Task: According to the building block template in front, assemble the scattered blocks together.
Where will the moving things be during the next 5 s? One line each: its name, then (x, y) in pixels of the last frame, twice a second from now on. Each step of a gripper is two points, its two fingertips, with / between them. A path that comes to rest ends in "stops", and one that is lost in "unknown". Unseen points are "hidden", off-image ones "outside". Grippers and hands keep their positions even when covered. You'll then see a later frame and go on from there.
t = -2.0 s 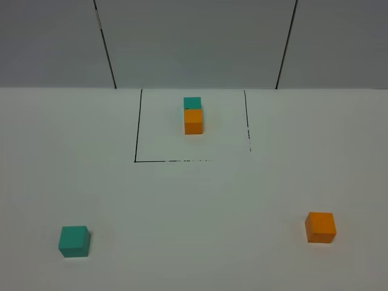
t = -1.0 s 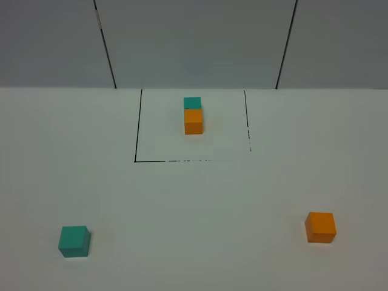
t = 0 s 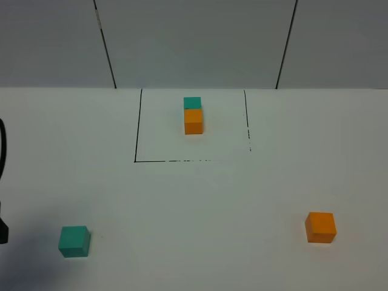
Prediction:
left gripper: (0, 246)/(4, 241) (1, 230)/(42, 227) (25, 230)/(78, 232) (32, 244)/(84, 242) (39, 249)/(90, 246) (44, 250)/(94, 247) (46, 248)/(95, 246) (47, 250)/(95, 247) (47, 259)/(95, 256) (50, 257)/(93, 254) (55, 251)/(89, 251)

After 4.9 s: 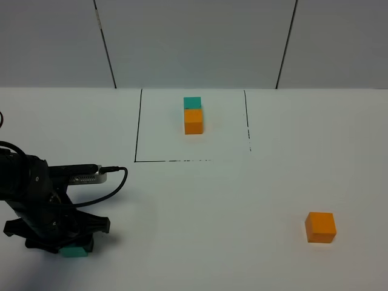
teal cube: (75, 241) (69, 239) (64, 237) (61, 236) hidden (104, 157) (150, 165) (176, 187) (187, 200) (191, 201) (191, 200)
left gripper: (56, 252)/(90, 251) (52, 248)/(84, 250) (47, 243)/(77, 248) (48, 216)/(73, 225) (62, 170)/(77, 184) (100, 154)/(106, 172) (149, 161)/(151, 181) (176, 182)/(175, 202) (187, 195)/(186, 215) (190, 196)/(189, 216) (190, 195)/(189, 216)

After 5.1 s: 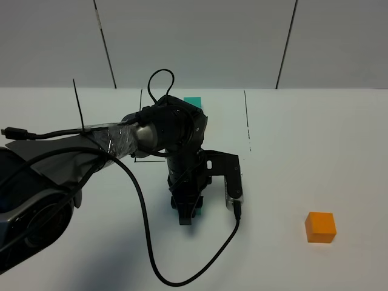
left gripper: (190, 195)/(189, 216) (191, 187)/(190, 224) (189, 181)/(187, 217) (172, 154)/(176, 187) (102, 122)/(123, 147) (17, 134)/(37, 149) outside outside outside outside outside

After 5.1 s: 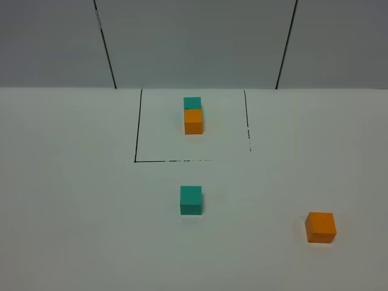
right gripper: outside outside outside outside outside outside (366, 226)/(387, 233) (326, 222)/(369, 223) (297, 225)/(355, 224) (296, 232)/(353, 232) (294, 236)/(351, 236)

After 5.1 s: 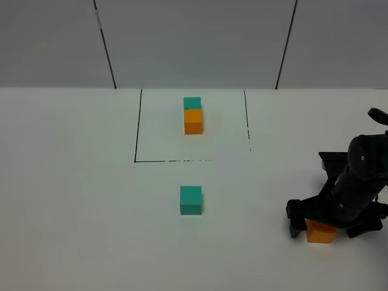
orange cube: (320, 227) (329, 227) (319, 219) (268, 181) (238, 190) (224, 195) (219, 199) (216, 201) (213, 201) stops
right gripper: (294, 236)/(350, 236) (315, 238)/(345, 235) (306, 228)/(335, 218) (267, 196)/(271, 176) (238, 204)/(239, 184) (223, 210)/(225, 189) (218, 214)/(220, 193) (215, 216)/(218, 195) (212, 217)/(215, 196) (213, 218)/(215, 196) (210, 216)/(214, 191)

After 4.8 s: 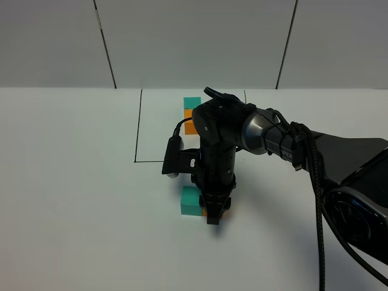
orange cube: (213, 202) (213, 202) (213, 202) (213, 202) (213, 202) (213, 202) (213, 202) (213, 202) (213, 202) (214, 202) (216, 210)
right gripper: (213, 218)/(215, 196) (208, 215)/(212, 186) (208, 208)/(213, 174) (224, 186)/(226, 156) (240, 165)/(239, 138) (246, 155)/(244, 130) (214, 193)/(217, 162) (197, 219)/(202, 184) (200, 228)/(205, 190) (200, 222)/(205, 194) (199, 220)/(211, 198)

